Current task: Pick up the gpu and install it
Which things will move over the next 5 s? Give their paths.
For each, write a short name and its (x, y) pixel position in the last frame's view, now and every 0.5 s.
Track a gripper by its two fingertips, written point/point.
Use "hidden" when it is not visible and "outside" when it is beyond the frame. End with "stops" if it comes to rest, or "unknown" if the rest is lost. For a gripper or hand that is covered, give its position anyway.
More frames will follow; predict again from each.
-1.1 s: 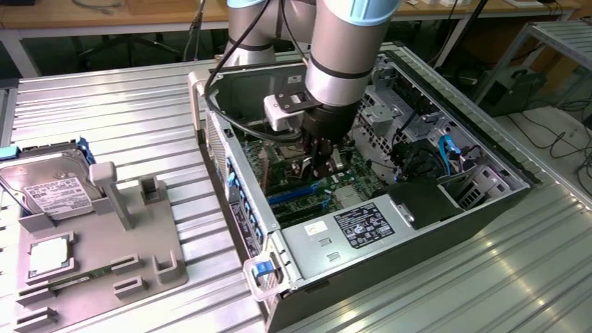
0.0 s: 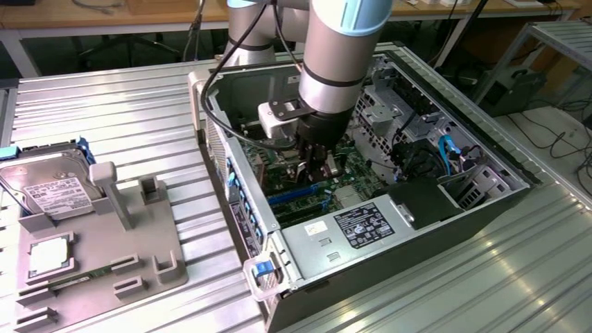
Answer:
gripper: (305, 174)/(309, 182) (304, 175)/(308, 183) (303, 176)/(307, 184) (300, 179)/(304, 187) (298, 181)/(303, 189) (296, 183)/(300, 191) (295, 184)/(299, 193) (294, 185)/(298, 194) (294, 187)/(298, 195) (293, 188)/(297, 196) (294, 175)/(302, 189)

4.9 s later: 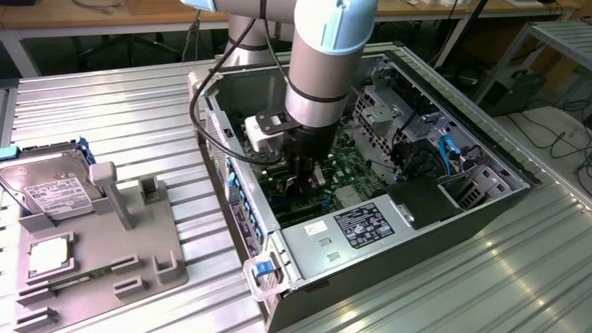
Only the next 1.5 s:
small dark graphics card: (302, 203) (306, 187) (307, 182) (307, 181)
gripper: (293, 179)/(301, 194) (297, 165)/(305, 180) (297, 163)/(305, 178) (301, 170)/(301, 170)

